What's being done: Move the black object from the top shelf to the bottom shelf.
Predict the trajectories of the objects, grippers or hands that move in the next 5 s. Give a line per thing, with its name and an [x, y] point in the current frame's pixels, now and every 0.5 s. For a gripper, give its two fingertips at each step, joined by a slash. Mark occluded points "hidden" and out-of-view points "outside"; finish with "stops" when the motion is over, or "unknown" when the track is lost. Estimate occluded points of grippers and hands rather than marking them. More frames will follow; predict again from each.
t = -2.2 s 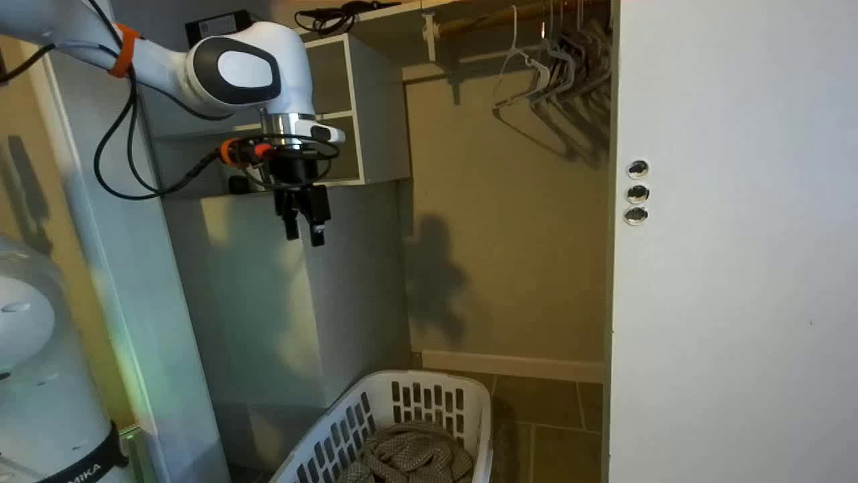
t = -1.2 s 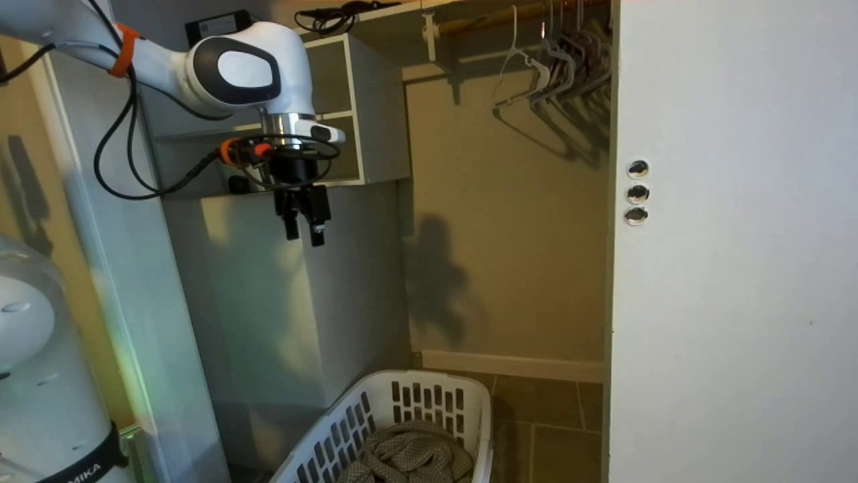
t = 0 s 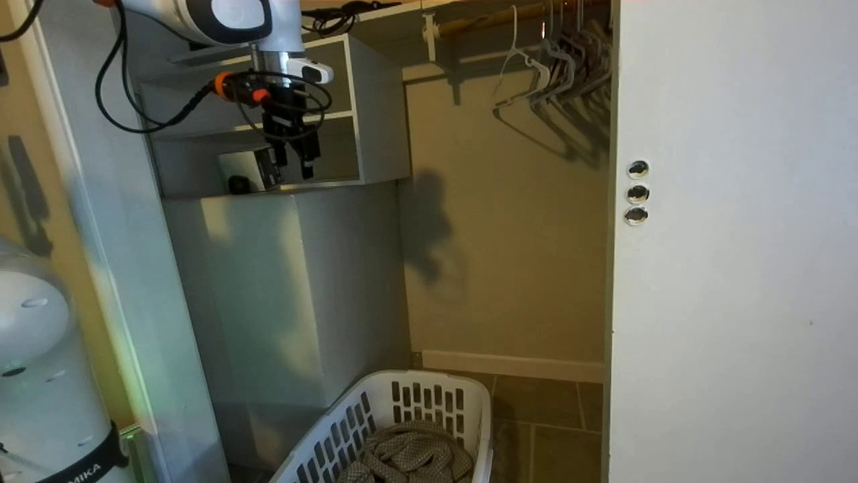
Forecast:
gripper: [309, 177]/[285, 167] [300, 156]/[276, 142] [302, 156]/[279, 141] [318, 137]/[299, 114] [320, 127]/[308, 99] [319, 126]/[307, 97] [308, 116]/[304, 83] [308, 127]/[307, 98] [314, 124]/[314, 103] [316, 117]/[316, 109] [316, 112]/[316, 109]

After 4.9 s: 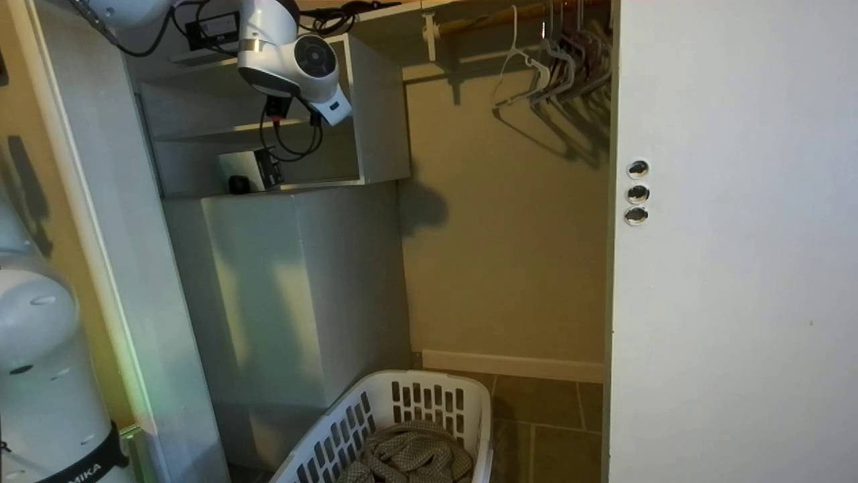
gripper: [316, 112]/[316, 109] [317, 111]/[317, 108] [321, 105]/[320, 102] [301, 108]/[300, 104] [288, 116]/[287, 113] [282, 131]/[282, 128] [291, 150]/[292, 147] [315, 157]/[315, 154] [325, 162]/[325, 159] [333, 167]/[333, 164] [335, 169]/[335, 167]

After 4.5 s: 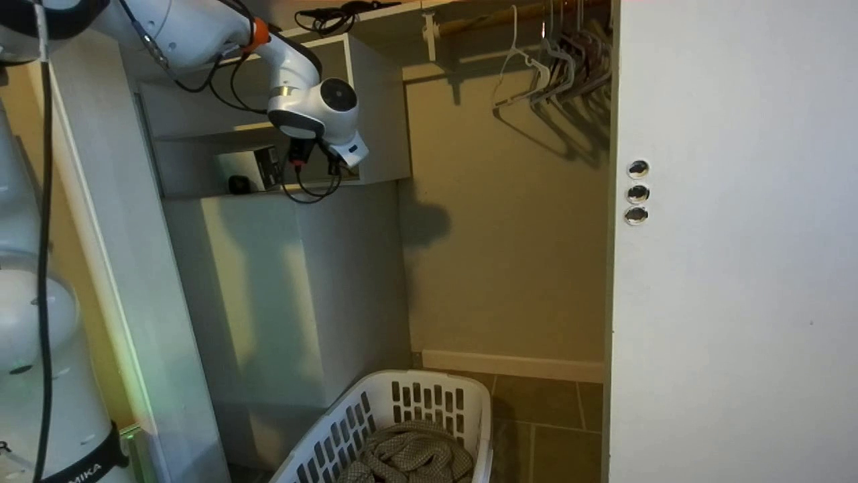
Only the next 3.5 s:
gripper: [333, 167]/[333, 165] [335, 169]/[335, 167] [334, 173]/[335, 163] [332, 179]/[337, 155] [329, 177]/[336, 151] [329, 170]/[334, 143] [321, 163]/[324, 135] [313, 153]/[313, 126]

